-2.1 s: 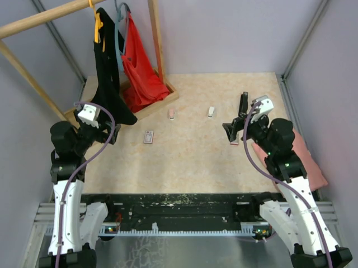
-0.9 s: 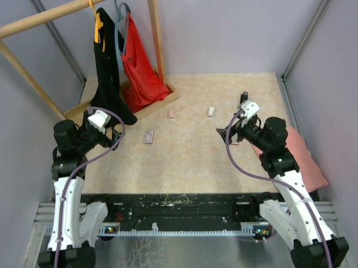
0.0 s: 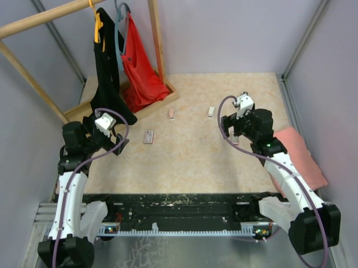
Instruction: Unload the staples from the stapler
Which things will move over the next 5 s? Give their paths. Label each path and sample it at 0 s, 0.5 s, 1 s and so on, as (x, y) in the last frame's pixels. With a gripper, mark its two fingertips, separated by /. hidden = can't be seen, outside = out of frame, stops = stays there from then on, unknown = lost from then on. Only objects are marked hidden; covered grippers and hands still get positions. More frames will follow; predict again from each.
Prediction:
small white stapler: (211, 112) (211, 112) (211, 112) (211, 112) (211, 112) (211, 112) hidden hidden hidden (186, 128) (181, 141)
right gripper: (221, 120)/(235, 118) (222, 116)/(236, 113) (211, 116)/(226, 115) (207, 110)/(220, 111) (205, 112)/(219, 113) (204, 115)/(217, 116) (207, 116)/(215, 116) (202, 115)/(208, 115) (195, 113)/(201, 113) (185, 124)/(190, 123) (179, 140)/(183, 137)

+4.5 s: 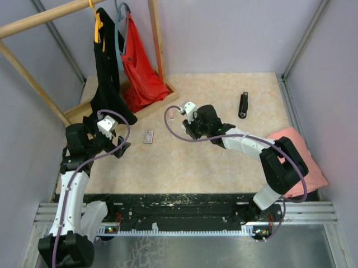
small white stapler: (186, 128) (180, 141) (176, 153) (177, 154) hidden hidden (177, 155) (177, 155) (177, 155) (178, 153) (180, 151)
left gripper: (131, 143)/(117, 127) (131, 144)/(117, 128) (131, 144)/(117, 128) (131, 144)/(117, 128) (132, 144)/(118, 128) (140, 147)/(129, 130) (155, 151)/(150, 132) (167, 157)/(169, 140) (174, 161)/(180, 146) (176, 158)/(179, 148) (178, 155)/(180, 148)
right gripper: (184, 125)/(190, 124) (179, 141)/(183, 138) (175, 154)/(177, 149) (176, 157)/(178, 151) (173, 157)/(178, 147) (179, 150)/(184, 138) (193, 140)/(197, 127) (204, 138)/(208, 123) stops

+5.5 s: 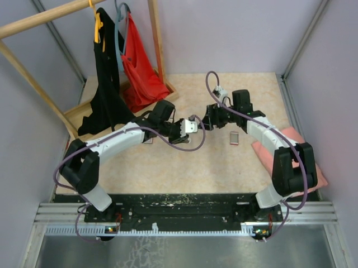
small white stapler: (185, 138) (187, 136) (187, 136) (186, 136) (186, 136) (186, 136) (186, 136) (186, 135) (187, 133) (189, 130) (189, 130)
left gripper: (185, 142)/(186, 135) (189, 140)/(189, 132) (189, 140)/(189, 132) (188, 140)/(189, 133) (187, 141)/(189, 134) (187, 141)/(188, 133) (183, 138)/(184, 131) (179, 134)/(180, 128) (177, 134)/(177, 127) (176, 135)/(174, 122) (180, 129)/(174, 108)
right gripper: (199, 128)/(203, 119) (195, 132)/(199, 125) (193, 135)/(196, 128) (190, 138)/(192, 132) (188, 140)/(190, 134) (188, 140)/(190, 135) (190, 138)/(191, 134) (192, 135)/(193, 132) (194, 134)/(194, 131) (197, 131)/(198, 128) (199, 131)/(199, 128)

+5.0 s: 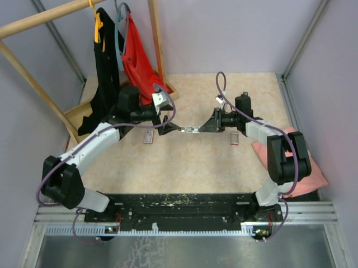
left gripper: (180, 129)/(174, 108) (186, 128)/(178, 116) (189, 133)/(183, 124) (189, 133)/(184, 126) (189, 133)/(185, 128) (189, 133)/(186, 129) (189, 133)/(186, 129) (189, 133)/(186, 129) (188, 132)/(185, 128) (186, 135)/(184, 130) (185, 142)/(183, 136)
right gripper: (199, 131)/(199, 128) (198, 133)/(199, 129) (197, 132)/(198, 128) (197, 132)/(198, 128) (197, 132)/(198, 128) (197, 132)/(197, 129) (197, 132)/(197, 129) (197, 133)/(197, 129) (201, 130)/(202, 126) (213, 122)/(215, 118) (227, 111)/(232, 107)

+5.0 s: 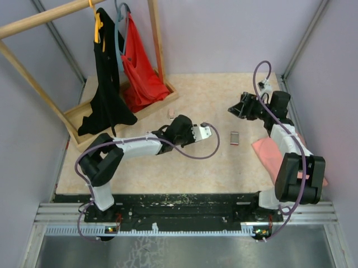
small white stapler: hidden (193, 137) (194, 143) (193, 142) hidden hidden hidden (181, 137) (183, 145) (184, 151) (185, 155)
small grey staple strip: hidden hidden hidden hidden hidden (205, 166) (206, 174) (208, 182) stops
left gripper: (185, 142)/(183, 137) (195, 140)/(192, 135) (196, 145)/(194, 140) (196, 143)/(193, 139) (190, 143)/(187, 138) (184, 146)/(181, 140) (183, 141)/(180, 137) (182, 137)/(178, 134) (184, 144)/(181, 141) (186, 151)/(183, 147) (187, 154)/(184, 151)
right gripper: (228, 111)/(233, 107) (229, 111)/(234, 107) (228, 111)/(233, 107) (228, 111)/(233, 107) (228, 111)/(233, 107) (228, 111)/(233, 107) (219, 123)/(225, 114) (211, 136)/(217, 120) (202, 153)/(201, 135) (196, 158)/(192, 142) (192, 159)/(189, 145)

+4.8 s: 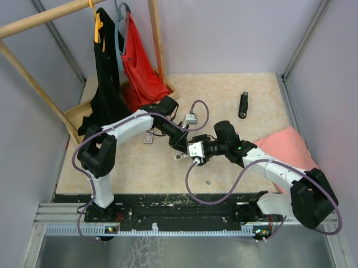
left gripper: (187, 154)/(183, 150) (187, 155)/(184, 152) (187, 155)/(184, 152) (187, 156)/(183, 152) (185, 157)/(179, 149) (173, 147)/(164, 135) (150, 130)/(139, 117) (143, 140)/(134, 121) (142, 142)/(131, 124) stops
right gripper: (192, 159)/(189, 143) (192, 159)/(189, 148) (191, 158)/(189, 151) (191, 158)/(189, 152) (189, 157)/(187, 151) (190, 142)/(190, 137) (194, 116)/(199, 114) (201, 111)/(207, 111) (205, 111)/(211, 111) (206, 113)/(212, 112) (204, 112)/(215, 112)

